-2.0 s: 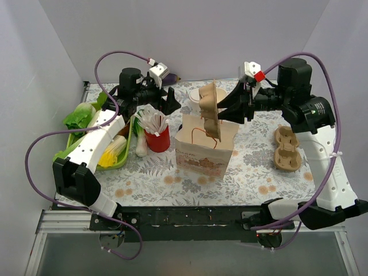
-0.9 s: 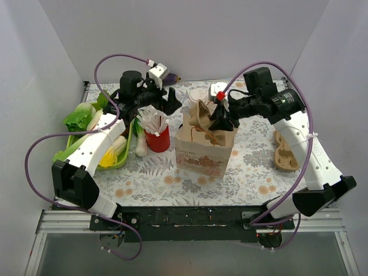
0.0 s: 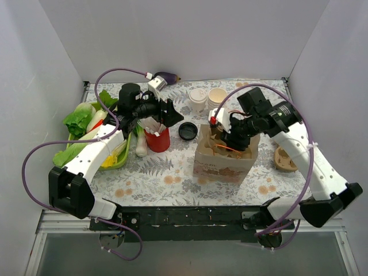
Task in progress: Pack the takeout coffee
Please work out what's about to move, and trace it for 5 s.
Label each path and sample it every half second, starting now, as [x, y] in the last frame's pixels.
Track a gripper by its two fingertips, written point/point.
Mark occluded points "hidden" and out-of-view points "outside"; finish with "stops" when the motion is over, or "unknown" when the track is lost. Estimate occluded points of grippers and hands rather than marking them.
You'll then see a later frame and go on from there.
paper bag with orange handles: [225, 155] [235, 157] [240, 162] [245, 160] [244, 160] [244, 160] [245, 159] [246, 158] [239, 152] [222, 149] [209, 159]
brown cardboard cup carrier: [227, 147] [235, 150] [241, 153] [246, 157] [246, 159] [246, 160] hidden hidden hidden [217, 152] [207, 161]
robot's left gripper: [171, 108]/[184, 117] [172, 108]/[184, 117] [172, 108]/[184, 117] [173, 108]/[185, 117] [173, 107]/[185, 117] [174, 107]/[185, 117] [190, 106]/[198, 117] [230, 116]/[233, 129] [237, 130]/[237, 130] [212, 133]/[212, 133] [203, 147]/[203, 148]
robot's right gripper: [227, 148]/[228, 141] [233, 152]/[234, 145] [241, 156]/[241, 149] [242, 162]/[242, 155] [240, 164]/[240, 157] [241, 164]/[241, 153] [236, 148]/[238, 134] [255, 107]/[270, 93] [271, 100]/[289, 91] [267, 108]/[284, 99] [265, 110]/[280, 101]

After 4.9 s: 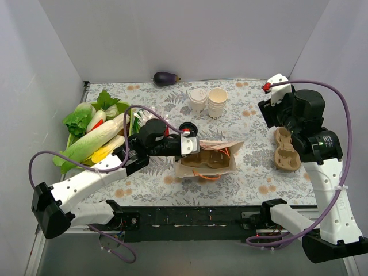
paper bag with orange handles: [207, 159] [214, 159] [210, 150] [211, 148] [190, 156] [181, 161] [178, 163] stops
brown cardboard cup carrier: [205, 159] [210, 164] hidden hidden [189, 163] [180, 170] [177, 173] stops
robot's left gripper: [203, 149]/[203, 150] [204, 141]/[204, 141] [202, 121]/[210, 137] [166, 78]/[182, 86] [152, 71]/[171, 79] [151, 71]/[170, 81] [146, 74]/[166, 85] [145, 81]/[164, 91] [146, 82]/[165, 92] [147, 85]/[166, 95] [147, 85]/[166, 95]
robot's right gripper: [266, 110]/[282, 101] [254, 115]/[268, 105] [247, 121]/[260, 113] [246, 141]/[254, 134] [217, 159]/[221, 151] [225, 118]/[231, 111] [199, 93]/[208, 83] [189, 92]/[201, 80] [189, 95]/[201, 84] [190, 97]/[201, 86] [190, 98]/[201, 88]

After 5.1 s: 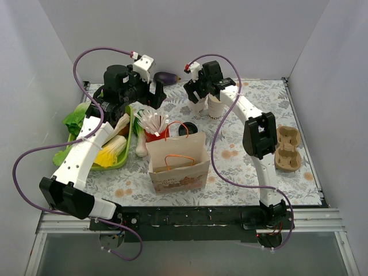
white lidded coffee cup: [198, 101] [198, 101] [197, 98] [211, 120] [232, 156] [234, 166] [235, 166] [236, 165] [237, 164] [237, 164] [234, 166]
robot's left gripper: [148, 85]/[166, 95] [148, 86]/[167, 96] [148, 87]/[167, 97] [150, 85]/[168, 95] [152, 87]/[170, 97] [153, 89]/[170, 98] [153, 89]/[170, 99] [154, 90]/[171, 100] [154, 94]/[170, 104] stops
robot's right gripper: [190, 98]/[200, 88] [190, 99]/[199, 89] [188, 95]/[197, 83] [205, 107]/[215, 93] [228, 159]/[231, 143] [234, 174]/[228, 157] [236, 175]/[229, 156] [234, 167]/[233, 146] [240, 169]/[239, 148] [251, 163]/[246, 144] [247, 165]/[242, 149]

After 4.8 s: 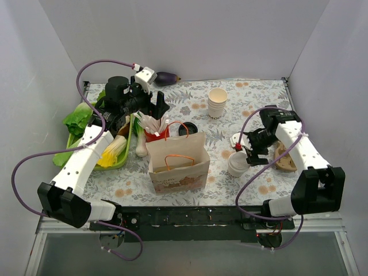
white lidded coffee cup: [237, 164] [230, 167] [222, 175] [221, 177] stops
robot's left gripper: [152, 96]/[169, 106] [153, 96]/[169, 106] [154, 96]/[170, 107] [154, 98]/[170, 109] [154, 101]/[170, 113] [153, 101]/[169, 113] [153, 102]/[170, 114] stops
robot's right gripper: [251, 165]/[245, 148] [243, 169]/[240, 155] [234, 184]/[233, 172] [234, 171]/[229, 152] [225, 172]/[213, 154] [224, 176]/[212, 159] [225, 179]/[213, 162] [225, 181]/[213, 165] stops

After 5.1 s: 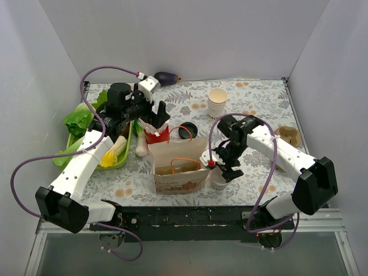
paper bag with orange handles: [179, 166] [179, 167] [179, 170] [178, 173] [177, 178] [177, 178] [178, 178] [178, 178] [180, 179] [192, 169] [213, 163]
brown cardboard cup carrier: [178, 174] [179, 175] [179, 178] [179, 181] [179, 187] [179, 187] [180, 187] [180, 187] [181, 186] hidden hidden
white lidded coffee cup: [220, 177] [220, 178] [222, 177] [223, 173] [223, 164] [226, 142] [226, 124] [227, 115] [228, 99] [248, 80] [252, 91]
robot's left gripper: [154, 104]/[170, 116] [155, 104]/[170, 116] [155, 104]/[171, 116] [156, 105]/[172, 117] [163, 109]/[175, 122] [159, 124]/[170, 139] [141, 132]/[153, 149] [158, 154]/[163, 171] [174, 157]/[174, 158] [192, 147]/[192, 147] [210, 132]/[210, 136]
robot's right gripper: [226, 182]/[215, 167] [228, 182]/[216, 167] [229, 183]/[217, 168] [231, 178]/[220, 162] [227, 171]/[219, 153] [231, 139]/[234, 121] [228, 125]/[235, 109] [226, 116]/[237, 102] [229, 103]/[240, 88] [249, 88]/[267, 67] [253, 99]/[272, 78]

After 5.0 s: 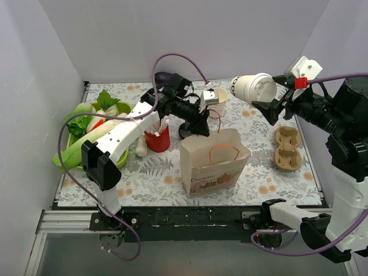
paper bag with orange handles: [213, 163] [213, 164] [213, 164] [215, 153] [217, 147] [218, 146] [215, 147] [216, 150] [217, 153] [218, 157] [217, 161]
brown cardboard cup carrier: hidden [211, 174] [211, 174] [214, 160] [217, 154] [217, 154] [216, 153] [217, 155] [217, 157] [217, 159] [217, 162]
white lidded coffee cup: [253, 90] [243, 109] [254, 127] [251, 135] [242, 133] [238, 130] [232, 132] [230, 142] [229, 151] [231, 154] [232, 156]
robot's left gripper: [209, 132]/[210, 136] [200, 117]/[207, 133] [198, 131]/[203, 143] [210, 133]/[210, 134] [210, 130]/[214, 138] [211, 123]/[215, 132] [210, 126]/[214, 135] [209, 127]/[212, 136] [207, 126]/[211, 136] [202, 128]/[206, 137] [200, 129]/[206, 137]
robot's right gripper: [253, 99]/[272, 77] [244, 117]/[257, 96] [255, 136]/[270, 115] [253, 145]/[267, 124] [244, 140]/[254, 119] [242, 138]/[249, 116] [232, 144]/[233, 122] [235, 159]/[235, 137] [233, 163]/[230, 142] [235, 168]/[229, 148] [235, 166]/[228, 148]

